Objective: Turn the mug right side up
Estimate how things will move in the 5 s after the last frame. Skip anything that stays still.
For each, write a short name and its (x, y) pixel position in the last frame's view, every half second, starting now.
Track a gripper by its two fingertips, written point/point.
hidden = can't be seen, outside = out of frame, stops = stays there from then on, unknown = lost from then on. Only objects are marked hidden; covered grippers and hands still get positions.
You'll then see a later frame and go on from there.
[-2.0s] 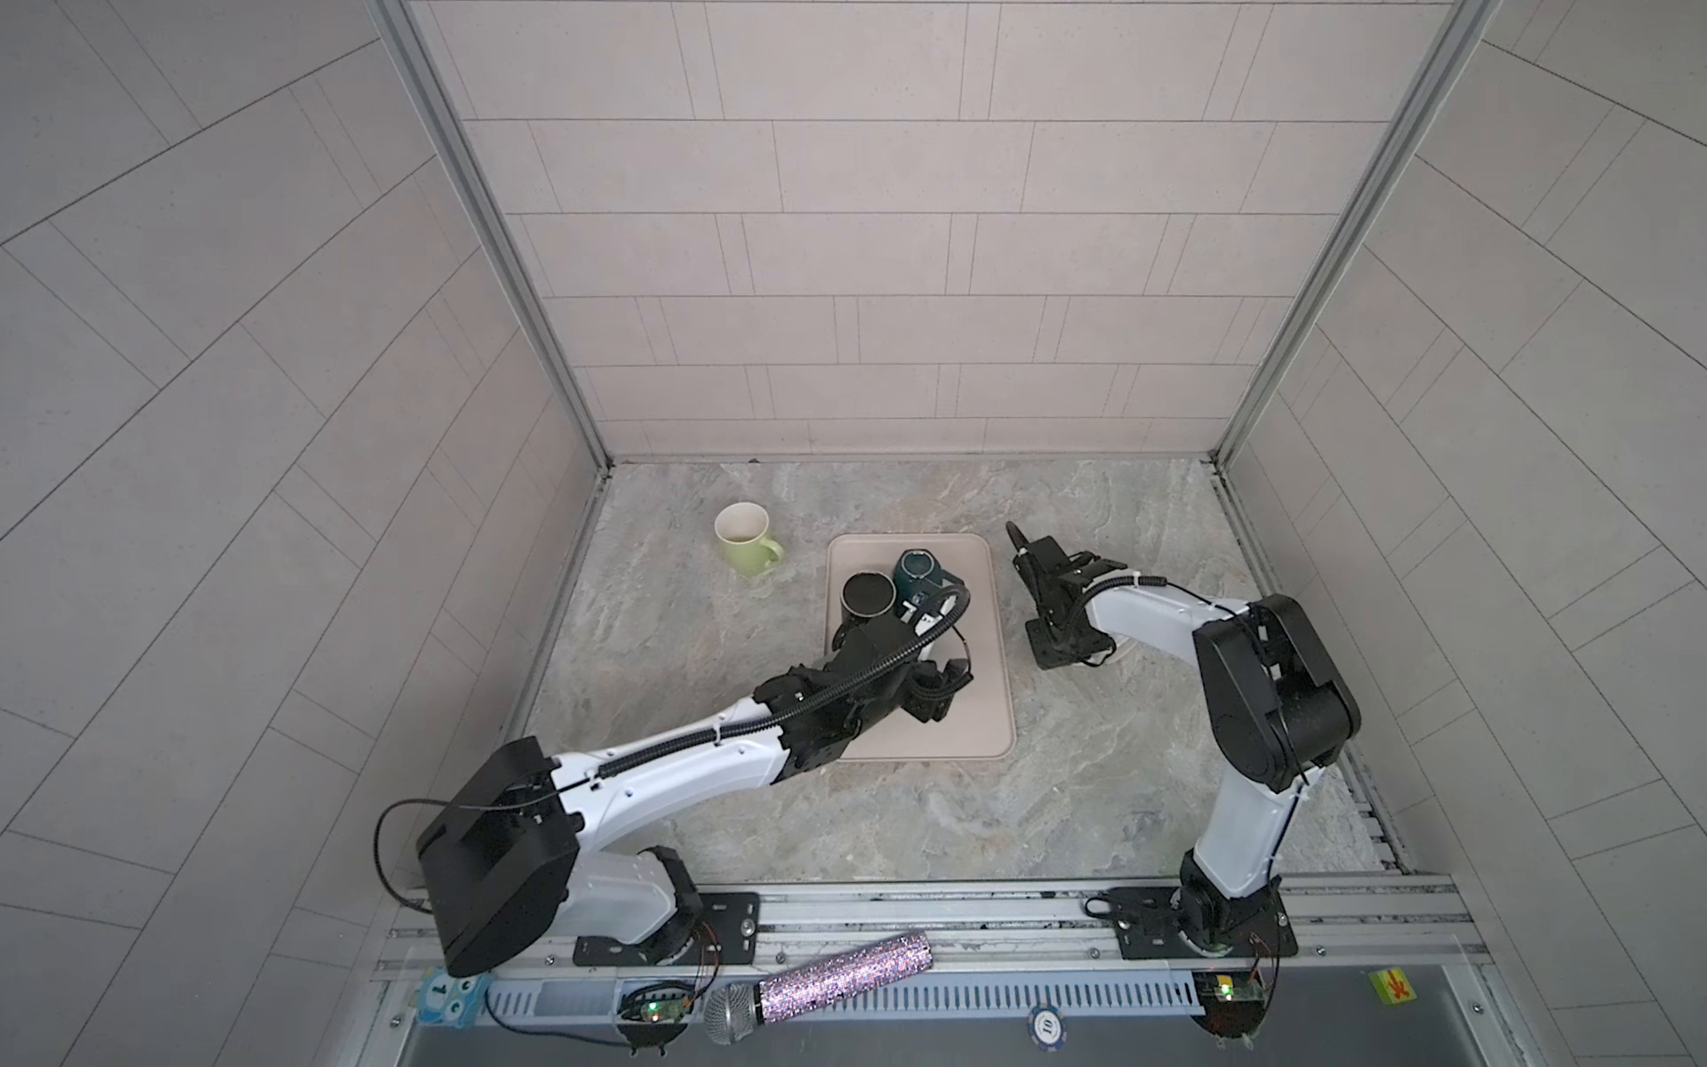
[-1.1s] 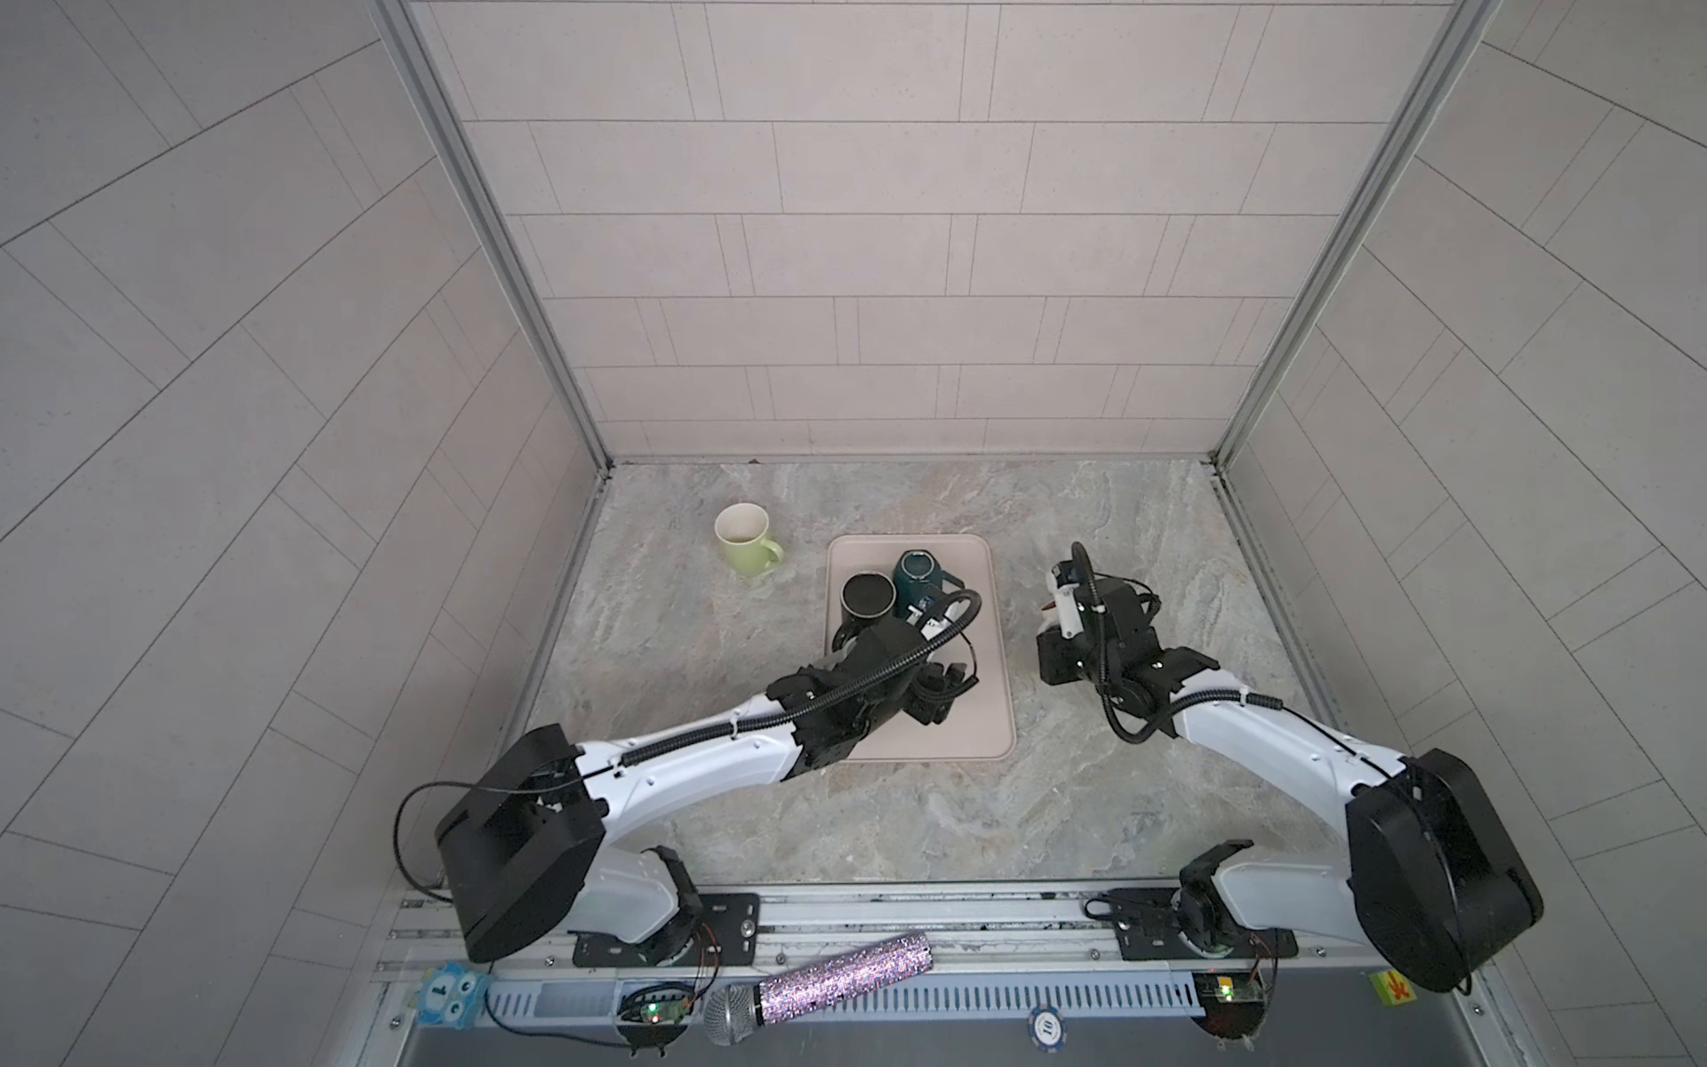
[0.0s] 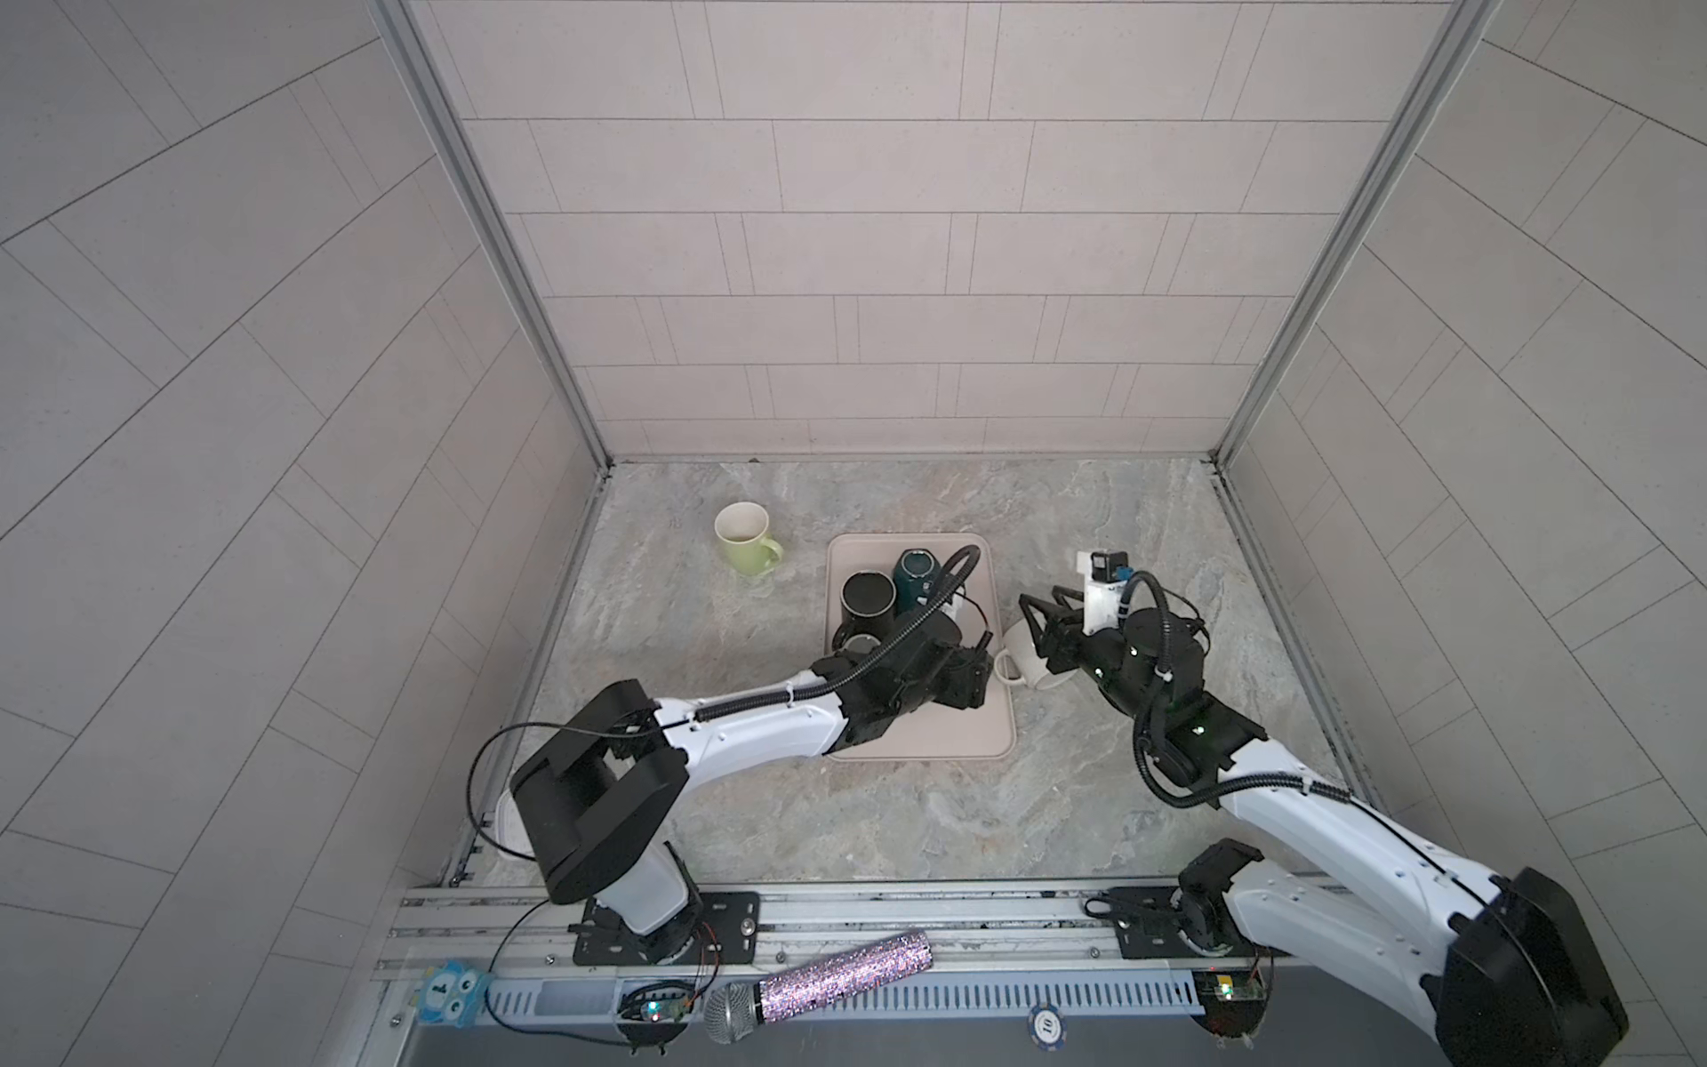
right gripper: (1043, 640)/(1021, 598) (1061, 662)/(1043, 628) (1069, 673)/(1056, 646) (1064, 677)/(1053, 656) (1059, 676)/(1048, 656) (1053, 674)/(1043, 655) (1045, 665)/(1042, 642) (1038, 655)/(1041, 629) (1029, 645)/(1038, 616) (1017, 635)/(1031, 606) (1007, 626)/(1026, 597)

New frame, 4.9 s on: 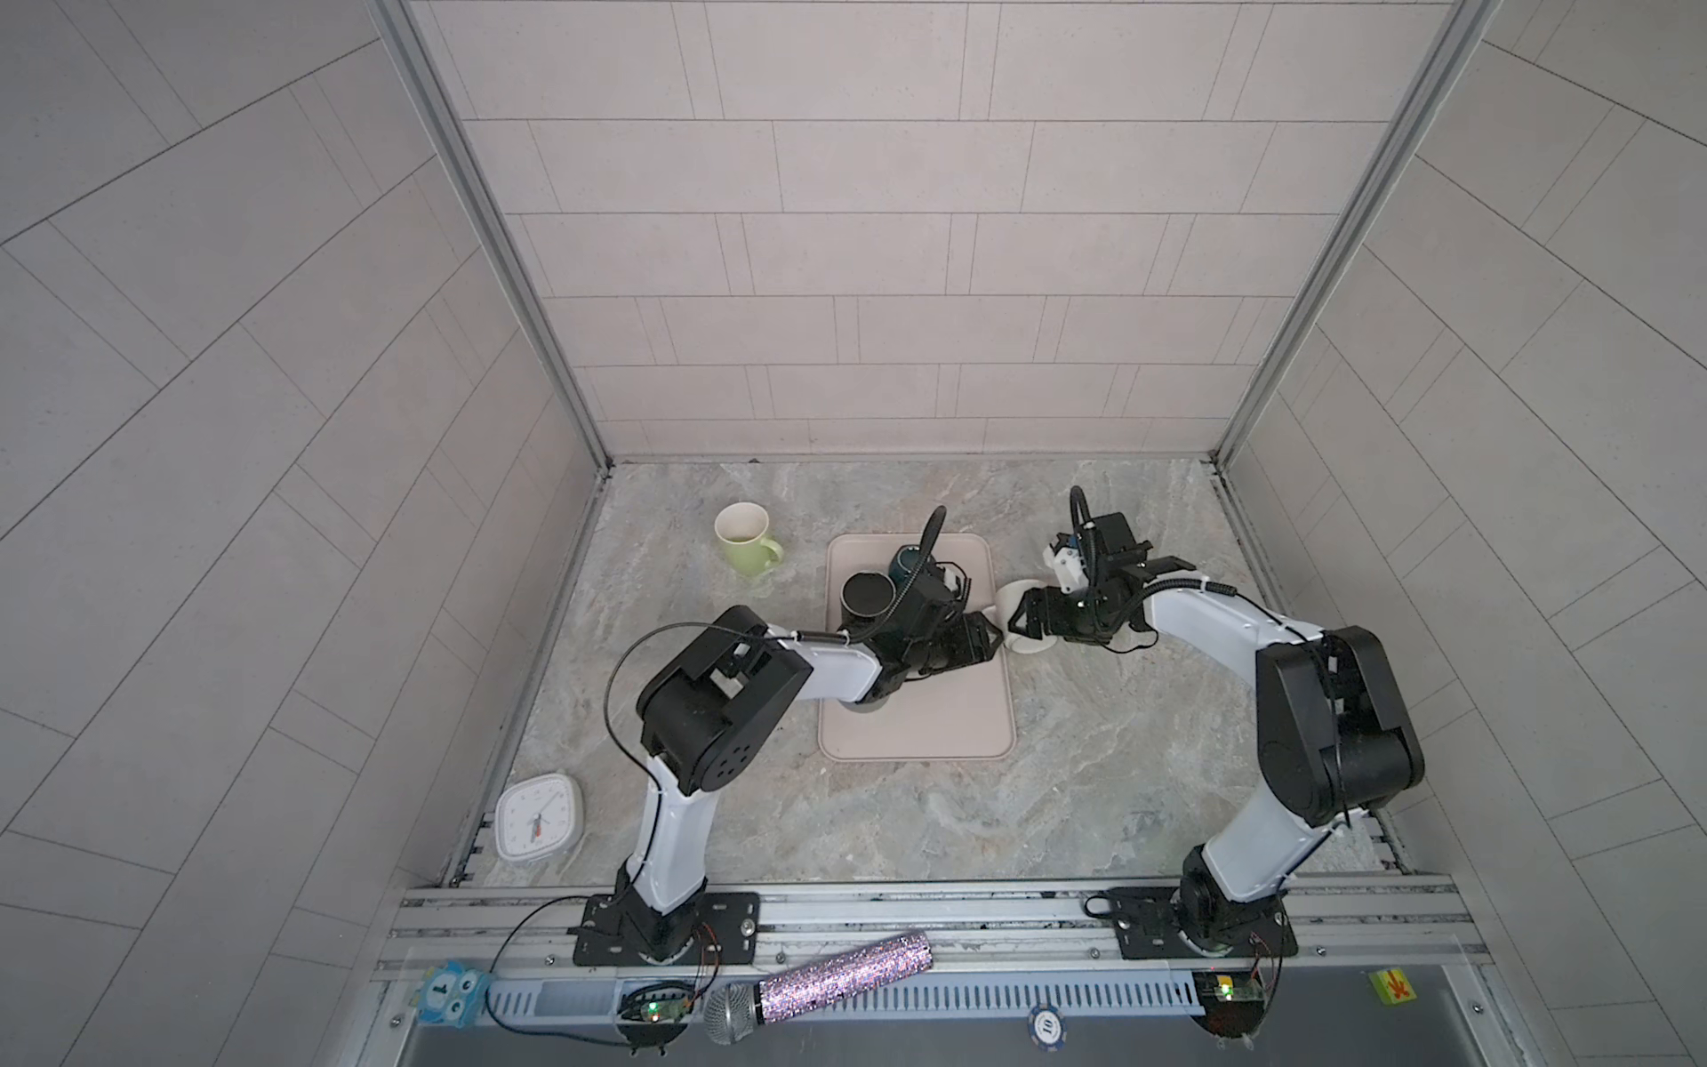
white mug with red interior: (1027, 616) (1024, 611) (1024, 611) (1024, 611) (1025, 613) (1026, 622) (1018, 620) (995, 602) (910, 574) (792, 577) (776, 609)
left gripper: (1006, 638)/(998, 622) (998, 627)/(992, 616) (995, 625)/(990, 614) (994, 623)/(988, 612) (993, 623)/(988, 612) (994, 630)/(992, 619) (989, 631)/(986, 621) (968, 618)/(963, 607) (886, 594)/(876, 590) (775, 602)/(764, 602) (761, 633)/(749, 632)
right gripper: (1008, 627)/(1027, 598) (1006, 624)/(1024, 595) (1006, 624)/(1024, 595) (1006, 624)/(1024, 595) (1006, 627)/(1025, 598) (1011, 644)/(1030, 615) (1029, 655)/(1047, 630) (1048, 640)/(1066, 627) stops

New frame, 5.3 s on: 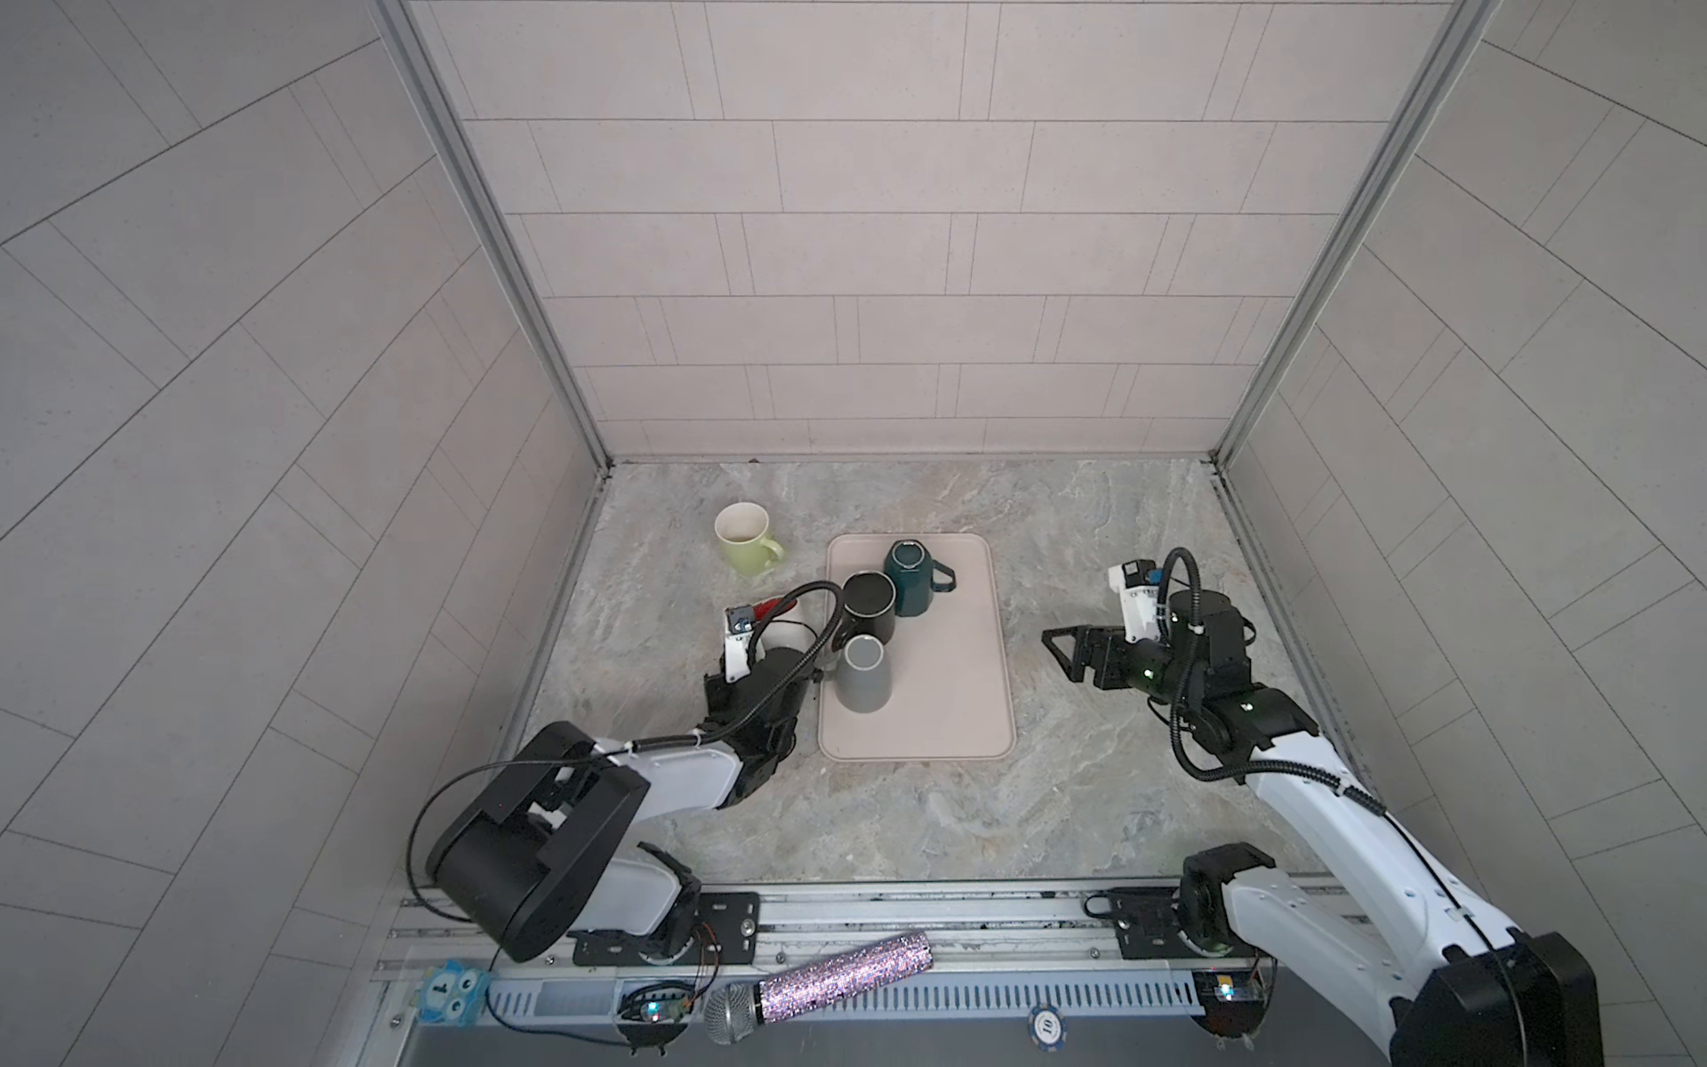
left gripper: (768, 654)/(755, 651) (778, 646)/(762, 643) (781, 643)/(753, 639) (786, 643)/(748, 636) (789, 628)/(743, 620) (788, 617)/(735, 610) (778, 631)/(722, 628) (802, 636)/(745, 636) (837, 643)/(782, 641) (875, 655)/(836, 645) (893, 662)/(860, 648)
right gripper: (1043, 635)/(1062, 630) (1043, 635)/(1062, 630) (1042, 635)/(1061, 630) (1041, 635)/(1059, 630) (1031, 642)/(1050, 635) (1020, 648)/(1039, 640) (1014, 648)/(1033, 642) (1005, 652)/(1024, 645) (1004, 642)/(1023, 637) (1013, 666)/(1031, 661) (1017, 673)/(1036, 668)

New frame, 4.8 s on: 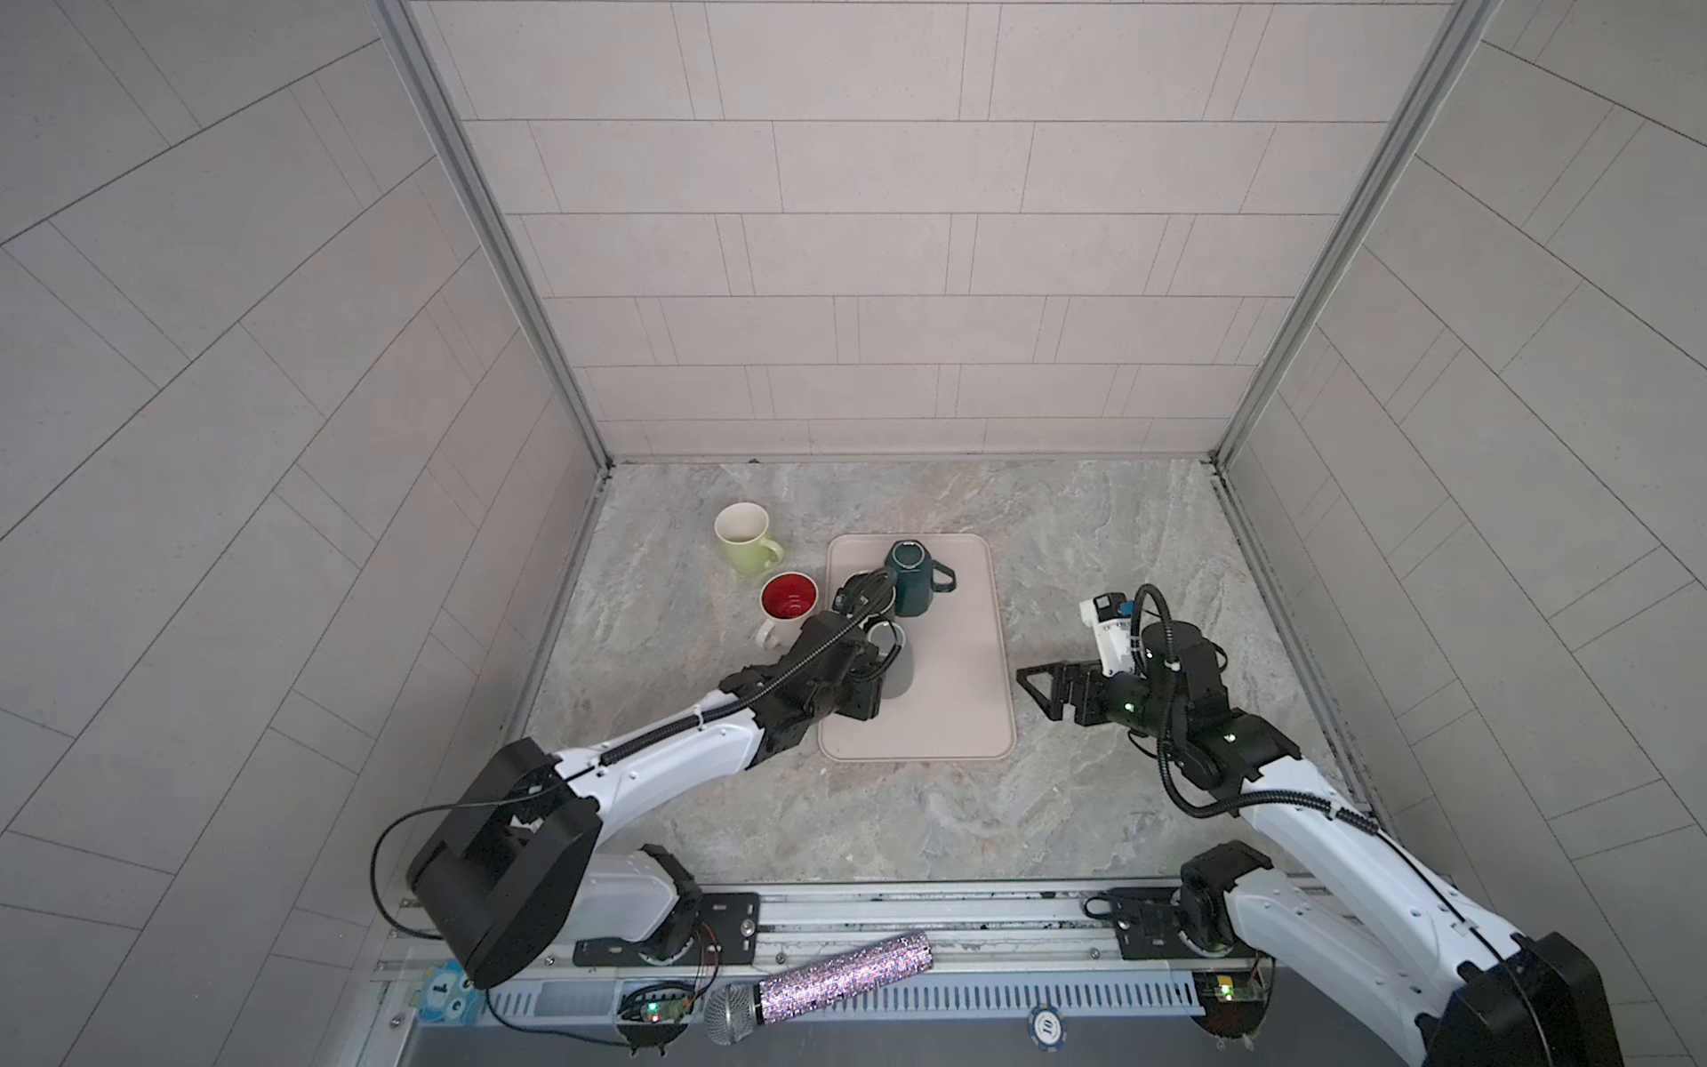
grey mug: (886, 659) (896, 654) (907, 648) (907, 648) (907, 648) (908, 647) (916, 638) (920, 629) (921, 624) (932, 617) (966, 595)
left gripper: (886, 662)/(853, 648) (904, 662)/(870, 648) (920, 664)/(888, 646) (930, 660)/(899, 639) (906, 653)/(878, 634) (900, 650)/(880, 638) (906, 647)/(893, 636) (915, 640)/(902, 630) (921, 640)/(907, 629) (927, 635)/(916, 625) (954, 621)/(943, 610)

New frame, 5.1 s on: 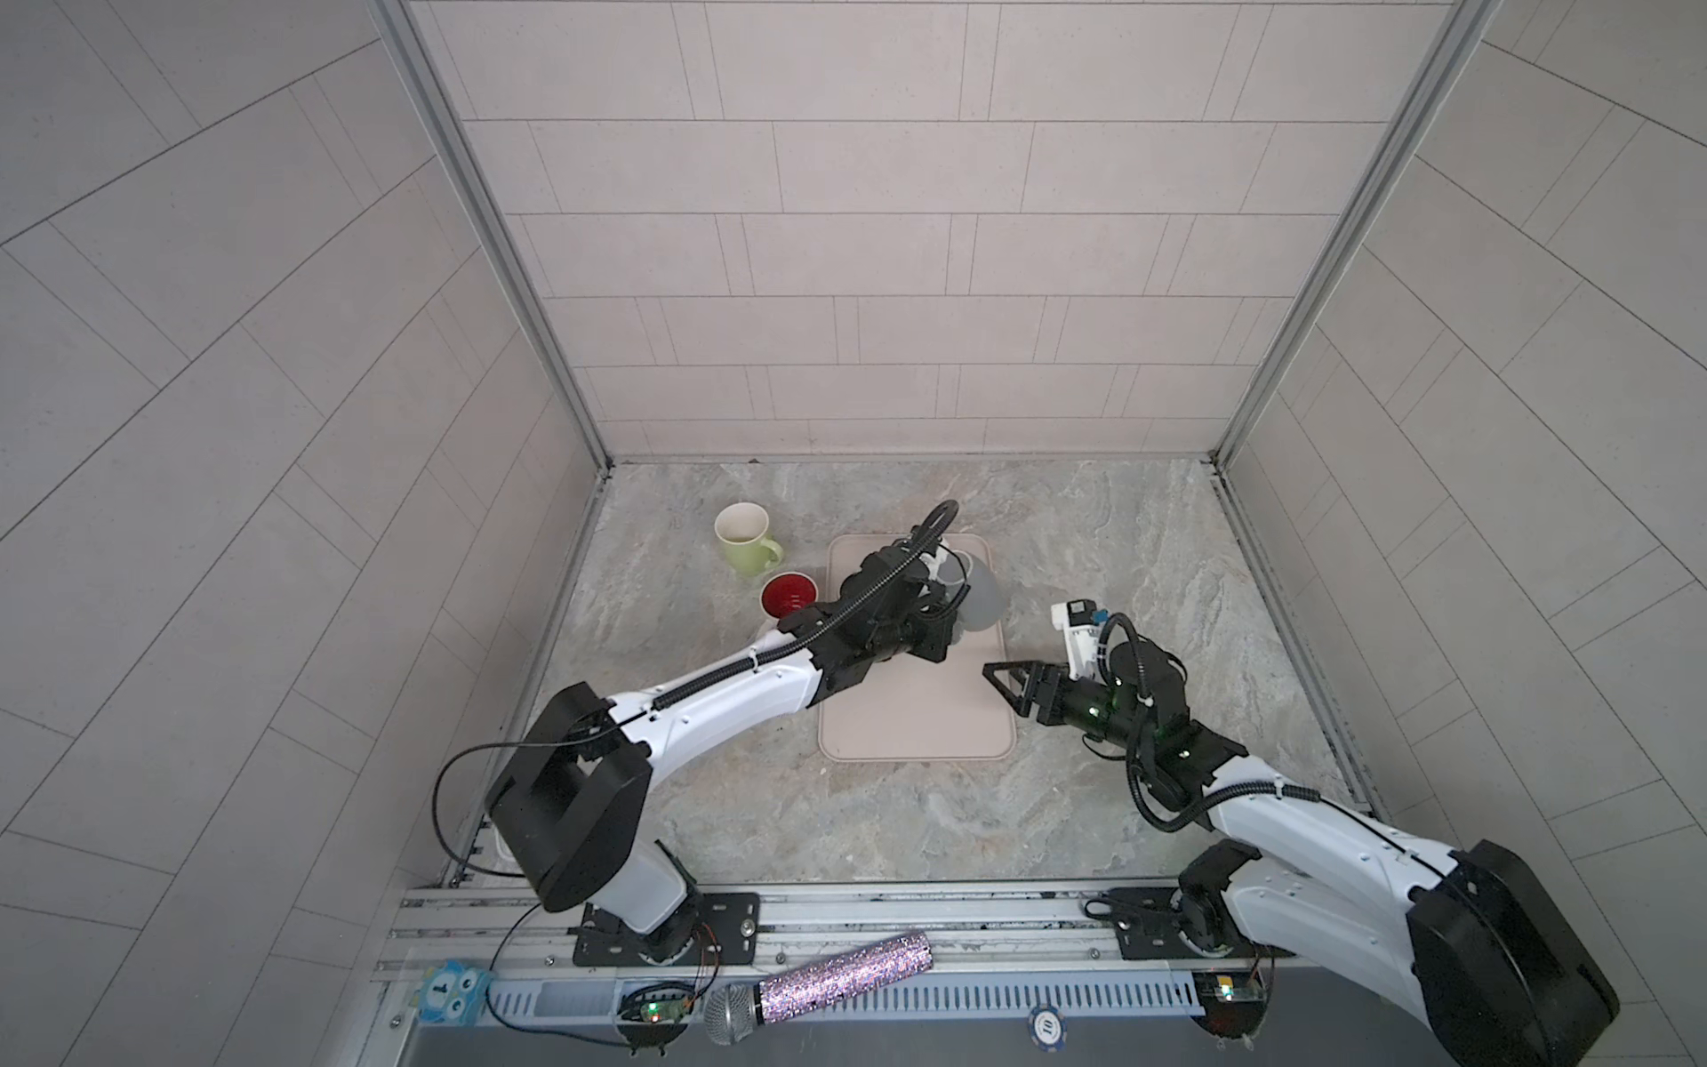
grey mug: (971, 592) (976, 574) (983, 569) (984, 563) (987, 560) (990, 558) (990, 557) (992, 555) (992, 555) (1009, 552) (1033, 552)
left gripper: (957, 619)/(947, 608) (963, 608)/(952, 598) (971, 604)/(961, 593) (974, 595)/(963, 584) (975, 593)/(964, 583) (976, 591)/(965, 582) (976, 589)/(965, 581) (974, 586)/(959, 577) (976, 597)/(953, 581) (953, 603)/(925, 588) (923, 617)/(889, 604)
right gripper: (982, 670)/(1000, 662) (968, 640)/(987, 635) (964, 625)/(980, 618) (965, 614)/(982, 606) (968, 609)/(983, 601) (971, 606)/(984, 598) (972, 605)/(985, 597) (977, 600)/(987, 592) (981, 603)/(992, 595) (1001, 594)/(1012, 587) (1024, 588)/(1036, 583)

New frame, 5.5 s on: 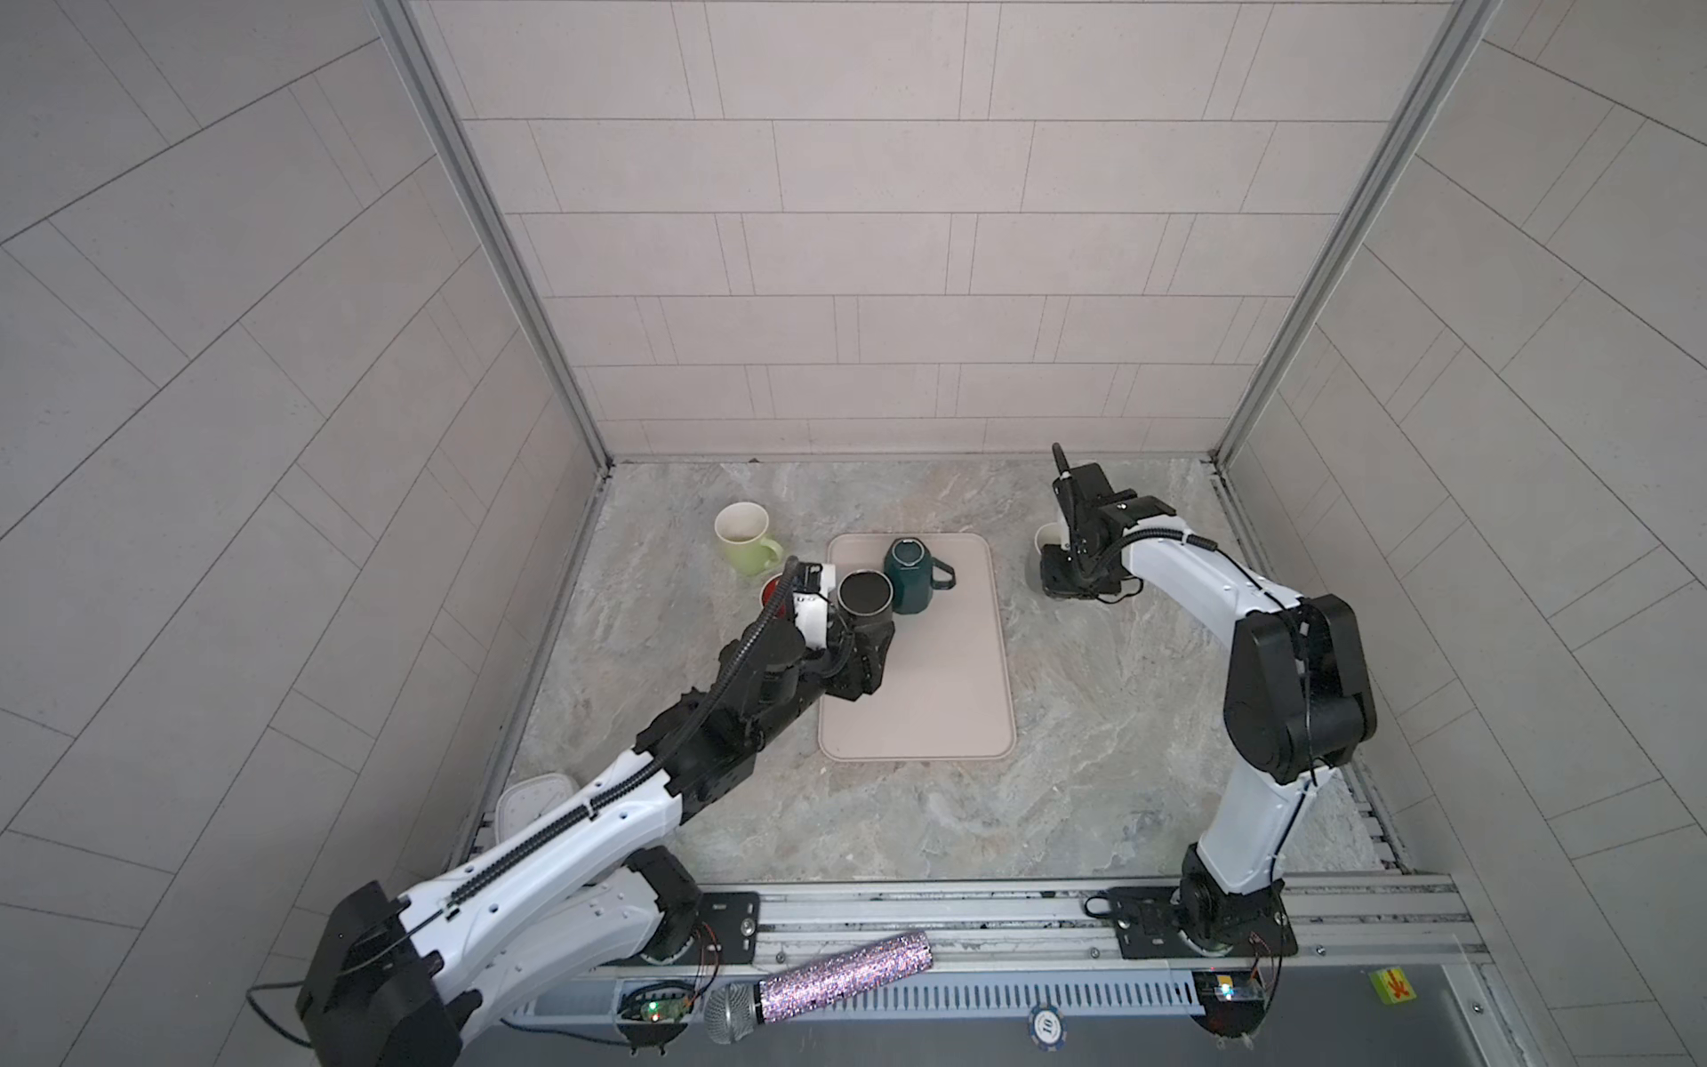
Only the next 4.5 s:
right gripper: (1048, 582)/(1062, 579) (1046, 570)/(1062, 564) (1048, 562)/(1064, 544) (1055, 599)/(1073, 582) (1047, 635)/(1065, 624) (1039, 647)/(1058, 638) (1033, 646)/(1052, 638) stops

